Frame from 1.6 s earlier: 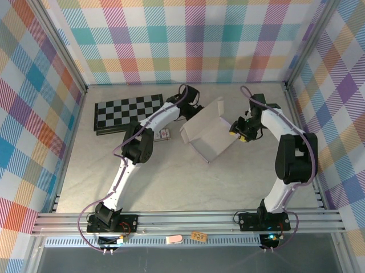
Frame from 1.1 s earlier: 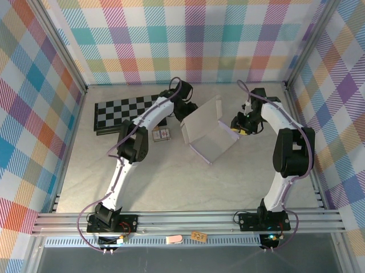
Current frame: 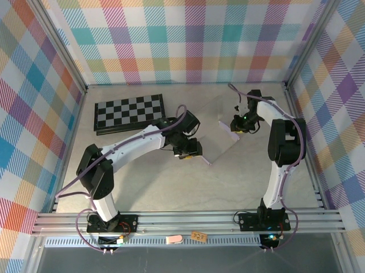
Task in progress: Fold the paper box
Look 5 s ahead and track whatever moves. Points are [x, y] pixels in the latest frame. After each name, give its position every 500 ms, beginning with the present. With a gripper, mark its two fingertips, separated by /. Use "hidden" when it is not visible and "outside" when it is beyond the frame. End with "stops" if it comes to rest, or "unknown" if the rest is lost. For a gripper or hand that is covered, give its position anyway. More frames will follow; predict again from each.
lavender paper box: [209, 132] [212, 127] [213, 122] [213, 123] [213, 123] [213, 122] [214, 120] [216, 117] [216, 118] [215, 118] [216, 116]
robot's left gripper: [191, 157]/[199, 156] [193, 162]/[201, 160] [184, 153]/[194, 151] [185, 143]/[193, 141] [188, 143]/[193, 141] [188, 143]/[193, 142] [189, 142]/[193, 141] [188, 141]/[194, 140] [185, 137]/[192, 134] stops
robot's right gripper: [232, 131]/[235, 132] [231, 136]/[234, 136] [229, 139]/[234, 140] [235, 136]/[240, 139] [234, 139]/[237, 141] [233, 139]/[236, 142] [232, 137]/[233, 138] [233, 137]/[233, 137] stops

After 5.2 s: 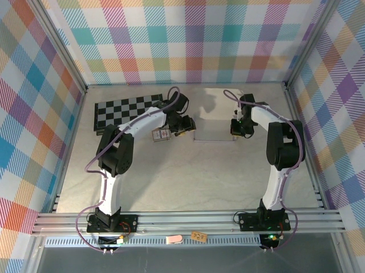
lavender paper box: [216, 116] [216, 119] [216, 119] [216, 119] [216, 119] [212, 119] [207, 117] [205, 113] [204, 121] [204, 125] [205, 129]
robot's left gripper: [184, 132]/[192, 130] [178, 106]/[186, 103] [184, 110]/[192, 110] [188, 110]/[194, 110] [192, 111]/[195, 111] [193, 111]/[193, 111] [188, 111]/[188, 111] [189, 111]/[189, 111] [187, 112]/[187, 112] [185, 118]/[185, 118] [185, 127]/[185, 127]
robot's right gripper: [234, 135]/[235, 135] [233, 127]/[241, 129] [241, 106]/[251, 108] [234, 108]/[240, 109] [235, 109]/[238, 109] [233, 111]/[234, 111] [226, 112]/[226, 112] [226, 114]/[226, 115] [224, 115]/[224, 115] [222, 120]/[222, 120] [221, 123]/[224, 124]

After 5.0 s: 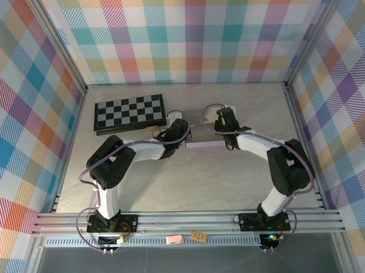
lavender paper box: [205, 129] [206, 133] [210, 134] [212, 134] [213, 134] [213, 134] [214, 136] [215, 142] [214, 146] [212, 146] [211, 146]
robot's left gripper: [185, 127]/[185, 127] [187, 130]/[187, 130] [189, 131]/[189, 131] [190, 131]/[190, 131] [190, 132]/[190, 132] [191, 132]/[191, 132] [191, 132]/[191, 132] [190, 137]/[196, 137] [193, 146]/[202, 145] [182, 135]/[191, 128] [189, 148]/[195, 142]
robot's right gripper: [221, 123]/[224, 123] [218, 127]/[228, 128] [216, 118]/[228, 121] [232, 100]/[239, 109] [219, 108]/[222, 119] [218, 110]/[220, 118] [218, 120]/[219, 124] [220, 131]/[220, 131] [220, 133]/[220, 134] [221, 138]/[221, 139] [220, 146]/[220, 146]

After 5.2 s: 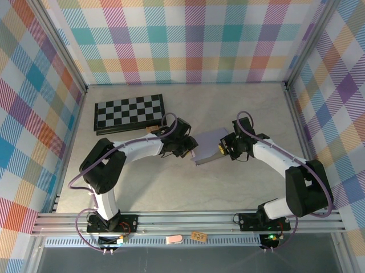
robot's left gripper: [189, 151]/[195, 146] [193, 151]/[194, 149] [189, 146]/[196, 142] [186, 156]/[193, 151] [193, 155]/[195, 153] [190, 148]/[192, 148] [189, 146]/[191, 145] [190, 145]/[191, 145] [190, 144]/[191, 144] [189, 144]/[190, 143] [186, 141]/[186, 141]
robot's right gripper: [220, 148]/[221, 149] [220, 151]/[220, 152] [221, 154]/[222, 157] [221, 155]/[222, 157] [221, 154]/[226, 161] [234, 128]/[244, 135] [227, 143]/[236, 147] [227, 145]/[230, 146] [228, 145]/[230, 146] [224, 142]/[233, 146] [225, 131]/[234, 140]

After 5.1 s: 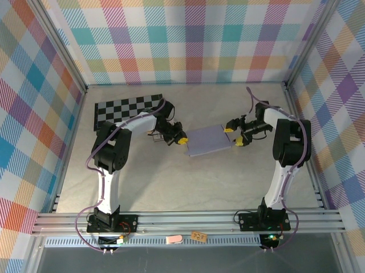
lavender paper box: [208, 140] [208, 139] [209, 132] [210, 136] [211, 140] [210, 143] [205, 147] [200, 150] [199, 150] stops
robot's left gripper: [186, 141]/[186, 141] [186, 142]/[187, 140] [183, 120]/[190, 119] [203, 132]/[207, 143] [207, 138]/[208, 150] [208, 144]/[208, 149] [204, 143]/[205, 148] [196, 148]/[197, 152] stops
robot's right gripper: [224, 132]/[232, 142] [220, 133]/[223, 141] [221, 127]/[223, 133] [223, 133]/[225, 139] [223, 140]/[225, 146] [223, 140]/[226, 149] [227, 125]/[234, 141] [233, 130]/[241, 139] [220, 145]/[228, 154] [220, 143]/[226, 151] [220, 143]/[226, 150]

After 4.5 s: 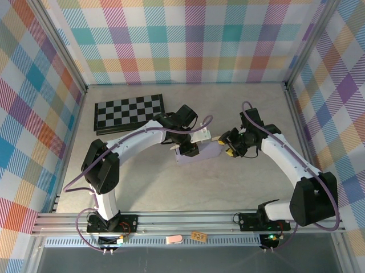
lavender paper box: [198, 150] [196, 150] [194, 151] [188, 151] stops
robot's left gripper: [195, 147]/[196, 153] [195, 147]/[197, 152] [194, 147]/[195, 152] [183, 148]/[184, 153] [181, 147]/[182, 151] [181, 146]/[182, 151] [181, 146]/[182, 150] [182, 145]/[183, 150] [182, 145]/[183, 149] [183, 144]/[184, 148] [182, 142]/[185, 147]
robot's right gripper: [220, 143]/[226, 151] [220, 143]/[226, 150] [224, 128]/[232, 132] [215, 136]/[221, 133] [207, 137]/[212, 133] [207, 137]/[211, 133] [207, 137]/[210, 135] [208, 137]/[209, 136] [209, 136]/[209, 136] stops

